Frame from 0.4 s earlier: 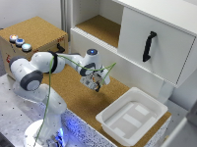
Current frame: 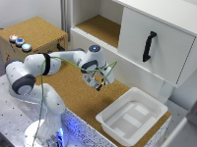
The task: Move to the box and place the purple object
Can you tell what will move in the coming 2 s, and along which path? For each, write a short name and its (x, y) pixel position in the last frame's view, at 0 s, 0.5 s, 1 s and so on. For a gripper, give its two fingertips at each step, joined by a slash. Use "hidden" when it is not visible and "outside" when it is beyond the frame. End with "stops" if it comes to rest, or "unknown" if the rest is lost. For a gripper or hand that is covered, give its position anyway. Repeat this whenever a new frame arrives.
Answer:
gripper: (107, 80)/(104, 78) (115, 92)/(113, 88) (122, 106)/(122, 102) (125, 114)/(125, 110) (125, 116)/(125, 112)

